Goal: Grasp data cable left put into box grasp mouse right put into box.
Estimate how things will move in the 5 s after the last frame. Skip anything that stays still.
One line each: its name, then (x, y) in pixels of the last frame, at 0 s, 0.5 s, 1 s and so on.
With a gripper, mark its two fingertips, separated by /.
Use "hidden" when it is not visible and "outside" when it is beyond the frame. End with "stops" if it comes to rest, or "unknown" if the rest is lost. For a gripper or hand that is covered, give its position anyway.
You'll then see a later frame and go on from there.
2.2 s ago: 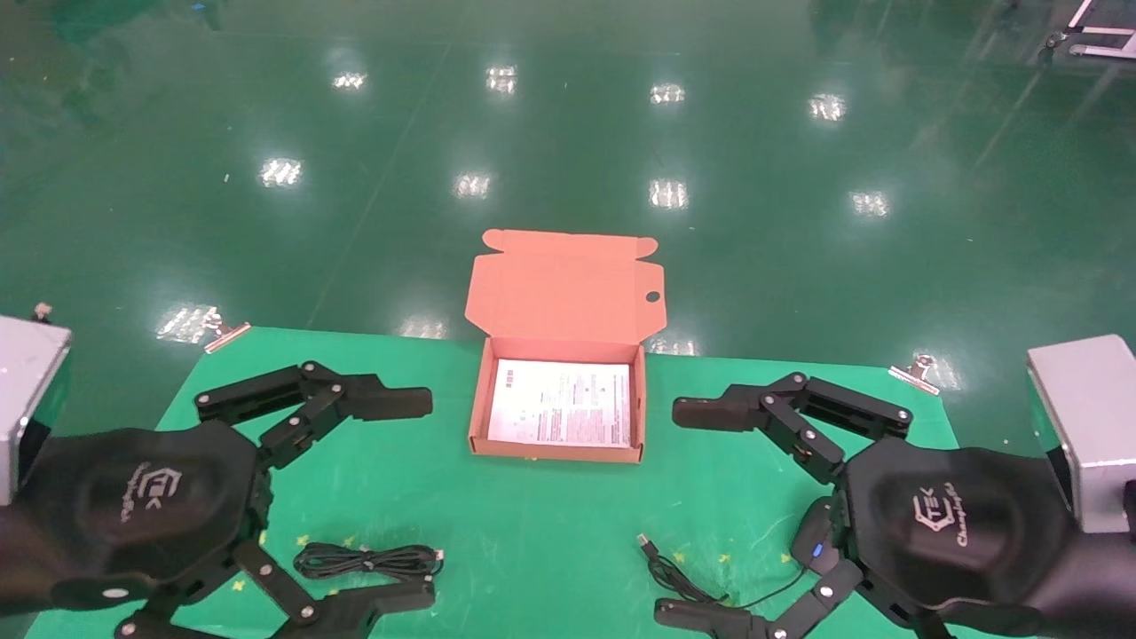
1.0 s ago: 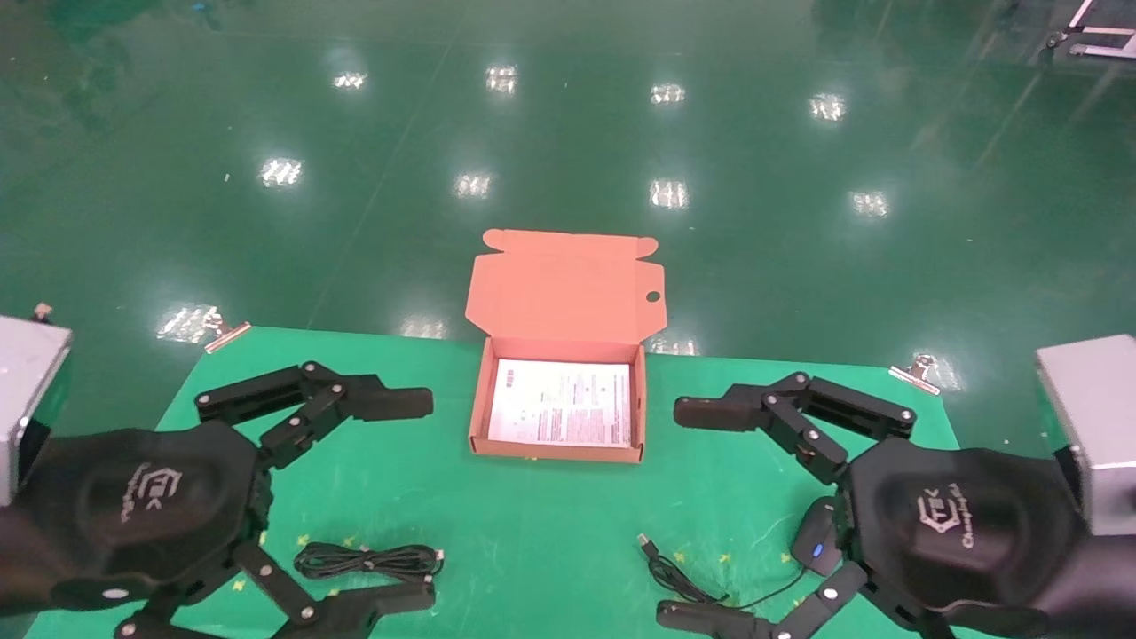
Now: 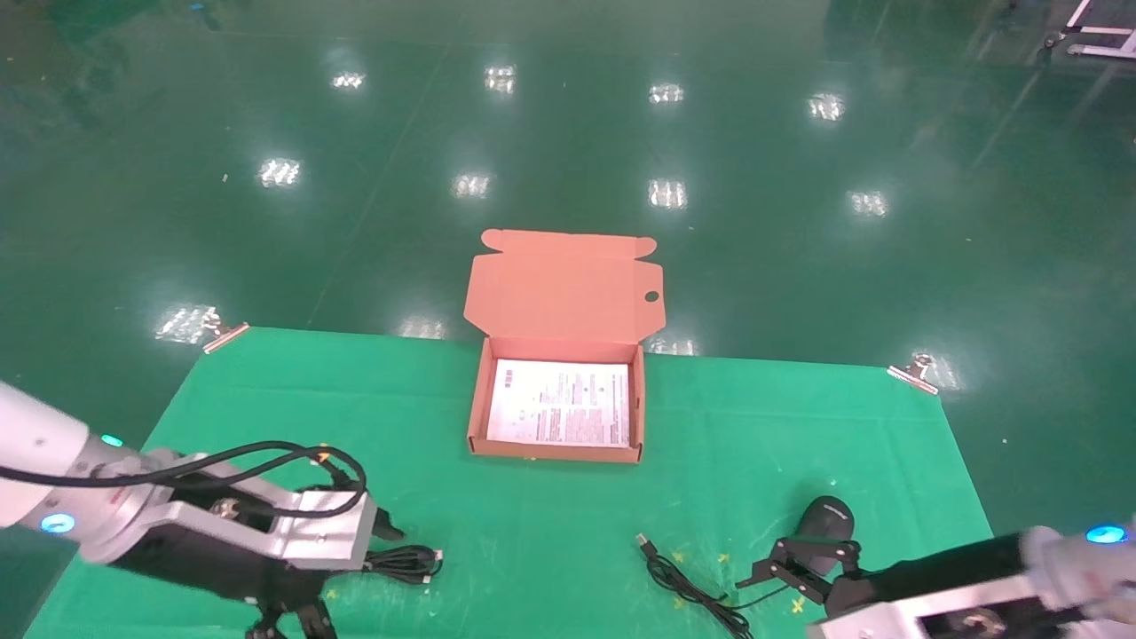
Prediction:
coiled black data cable: (367, 563) (367, 563) (367, 563) (367, 563) (367, 563) (367, 563) (368, 563) (363, 548) (334, 467) (357, 329) (377, 262)
black wired mouse: (822, 534) (822, 534) (822, 534) (822, 534) (822, 534) (822, 534) (822, 534) (824, 526) (836, 483) (639, 320) (558, 267)
robot's left gripper: outside/(421, 564) (352, 633)/(371, 550) (356, 616)/(358, 544) (362, 600)/(360, 532) (363, 602)/(360, 536) (365, 598)/(363, 540) (368, 586)/(367, 553) (367, 571)/(366, 560) (338, 471)/(338, 463) (356, 324)/(355, 316) (372, 267)/(371, 258)
robot's right gripper: outside/(733, 594) outside/(752, 585) outside/(724, 561) outside/(712, 570) outside/(717, 574) outside/(717, 579) (720, 629)/(715, 594) (718, 609)/(716, 598) (733, 440)/(733, 434) (626, 241)/(627, 234) (559, 169)/(560, 162)

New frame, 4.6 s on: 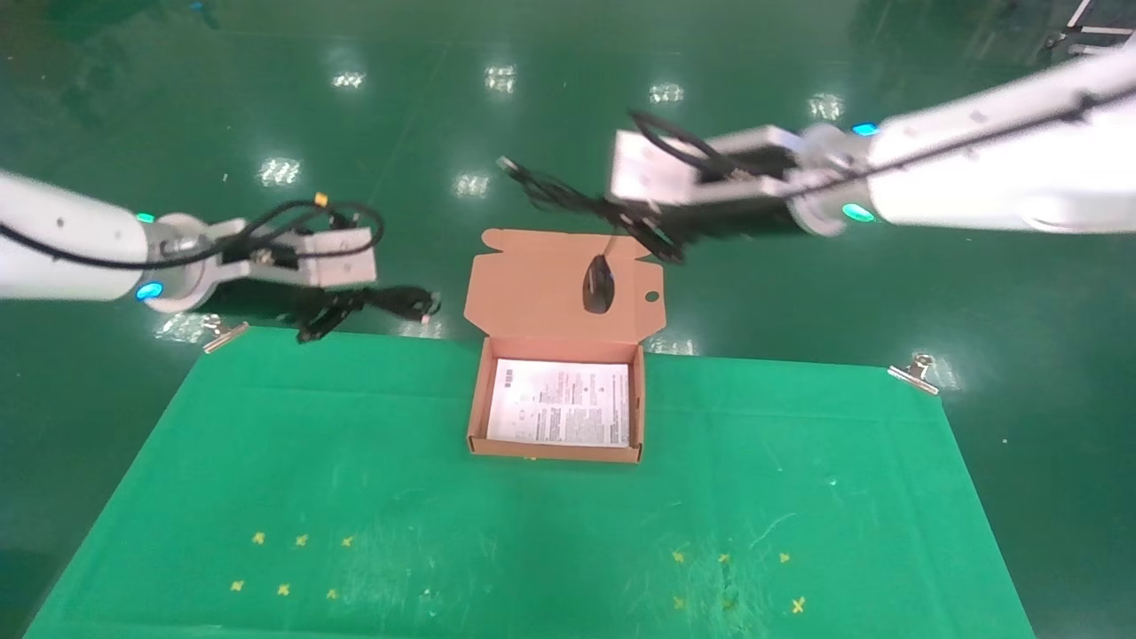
coiled black data cable: (364, 302) (380, 252) (357, 266) (277, 293) (274, 297) (272, 300) (277, 301) (304, 305) (453, 318) (518, 332) (542, 346)
black wired mouse: (598, 284) (548, 263) (593, 304) (538, 346) (530, 373) (526, 393) (539, 390) (543, 399) stops
robot's left gripper: (362, 305)/(361, 297) (372, 264)/(371, 255) (342, 276)/(341, 268) (273, 301)/(272, 293) (254, 307)/(253, 299) (253, 308)/(252, 299) (253, 308)/(252, 300) (289, 313)/(288, 305) (418, 323)/(417, 316) (501, 337)/(500, 329) (547, 350)/(546, 343)
robot's right gripper: (602, 215)/(603, 208) (557, 168)/(557, 160) (555, 211)/(555, 204) (528, 275)/(528, 269) (505, 320)/(506, 314) (559, 361)/(561, 355) (569, 378)/(572, 370) (579, 367)/(588, 347) (654, 344)/(673, 301) (719, 349)/(747, 289) (727, 354)/(758, 290)

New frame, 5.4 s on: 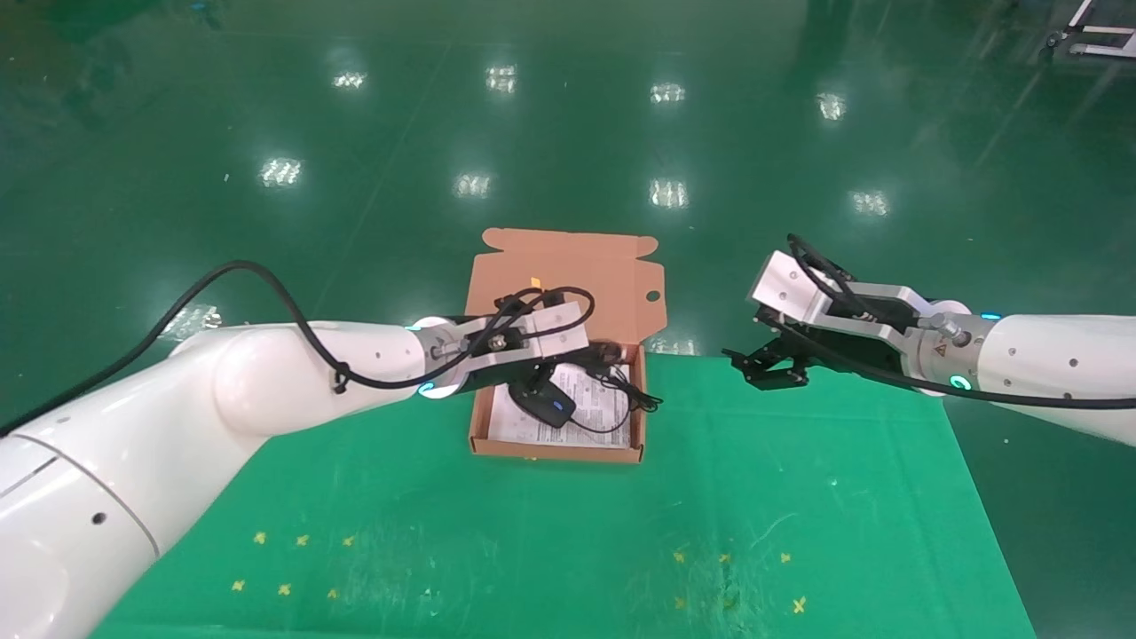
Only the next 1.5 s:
coiled black data cable: (561, 357) (558, 407) (557, 428) (557, 428)
robot's left gripper: (557, 354)/(556, 345) (553, 324)/(547, 300) (538, 262)/(520, 211) (538, 335)/(507, 276)
robot's right gripper: (728, 354)/(759, 289) (735, 330)/(767, 264) (756, 309)/(785, 236) (715, 380)/(744, 310)

